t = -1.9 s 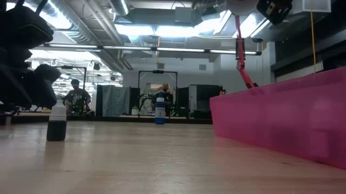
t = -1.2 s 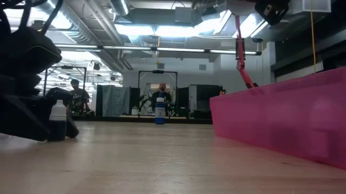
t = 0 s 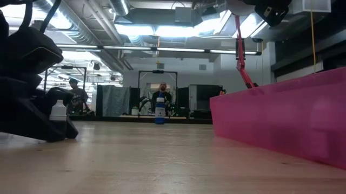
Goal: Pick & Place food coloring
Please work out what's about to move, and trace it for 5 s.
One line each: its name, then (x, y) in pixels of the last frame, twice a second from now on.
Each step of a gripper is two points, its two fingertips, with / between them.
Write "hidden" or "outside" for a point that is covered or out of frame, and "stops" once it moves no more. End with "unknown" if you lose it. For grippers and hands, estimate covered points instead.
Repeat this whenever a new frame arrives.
small dark dropper bottle: (57, 121) (81, 82) hidden hidden hidden hidden hidden hidden (213, 19) (257, 61) hidden
robot's left gripper: (63, 150)/(44, 155) (92, 102)/(87, 100) (155, 22)/(155, 16) outside outside outside outside outside (144, 25)/(146, 10) stops
robot's right gripper: outside outside outside outside outside outside outside outside (211, 10)/(211, 13) (256, 54)/(255, 56) (254, 94)/(253, 94)

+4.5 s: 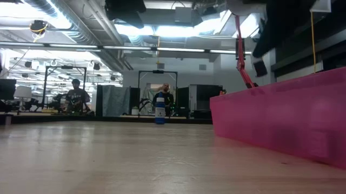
robot's left gripper: (143, 28)/(144, 13) (144, 27)/(146, 12) (144, 27)/(147, 12) (143, 28)/(147, 13) (125, 25)/(132, 12) (65, 14)/outside outside outside outside outside outside
robot's right gripper: (256, 54)/(255, 56) (254, 94)/(253, 94) (245, 106)/(245, 106) (241, 113)/(240, 114) (238, 70)/(237, 81) (244, 17)/(238, 38) (246, 1)/(236, 24) (245, 4)/(236, 27) (237, 16)/(232, 35) (234, 23)/(231, 41) (238, 33)/(236, 50)

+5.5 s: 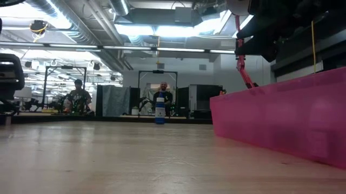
small labelled dropper bottle: hidden hidden hidden hidden hidden (16, 47) (168, 3) (155, 2) hidden hidden hidden
robot's left gripper: outside outside outside outside outside (5, 74)/outside (175, 10)/(176, 3) outside outside outside outside
robot's right gripper: (239, 35)/(237, 51) (239, 35)/(237, 51) (240, 37)/(239, 53) (241, 39)/(240, 55) (241, 39)/(240, 55) outside/(232, 25) outside outside outside outside outside

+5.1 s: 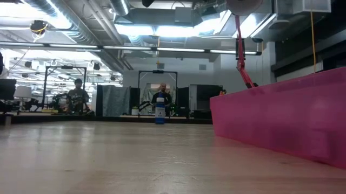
robot's left gripper: outside outside (173, 19)/(179, 5) (173, 17)/(178, 3) (174, 12)/outside (181, 5)/outside (181, 5)/outside (178, 8)/outside (160, 41)/(168, 35) (139, 87)/(151, 86) (147, 104)/(158, 105)
robot's right gripper: outside outside outside (260, 42)/(260, 43) (286, 78)/(284, 81) (276, 102)/(273, 103) (270, 109)/(267, 110) (266, 98)/(257, 103) (257, 1)/(247, 19) outside outside

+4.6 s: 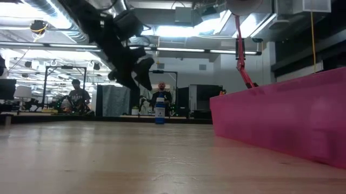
blue food coloring bottle: (160, 109) (160, 109) (160, 109) (160, 109) (160, 109) (160, 109) (160, 109) (161, 109) (161, 109) (165, 94) (173, 54)
robot's left gripper: (139, 91)/(151, 90) (149, 107)/(160, 109) (152, 112)/(164, 112) (155, 109)/(166, 108) (156, 109)/(167, 109) (162, 108)/(173, 107) (162, 114)/(172, 113) (160, 116)/(170, 116) (161, 116)/(169, 116) (167, 104)/(171, 104) (177, 67)/(179, 63)

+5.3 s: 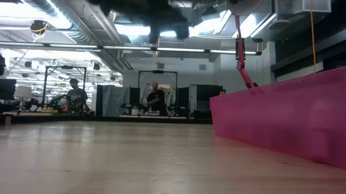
blue food coloring bottle: (180, 20) (189, 5) (188, 6) (187, 7) (188, 8) (189, 9) (227, 9) (256, 39) (262, 69) (266, 92) (271, 96)
robot's left gripper: (186, 30)/(187, 24) (195, 9)/(196, 1) (195, 9)/(196, 1) (195, 10)/(196, 3) (193, 16)/(195, 8) (186, 12)/outside (154, 5)/outside (120, 0)/outside outside (105, 2)/outside outside
robot's right gripper: outside outside outside outside outside outside outside (246, 16)/(248, 23) (259, 56)/(262, 60) (258, 78)/(262, 81) (257, 84)/(266, 90)

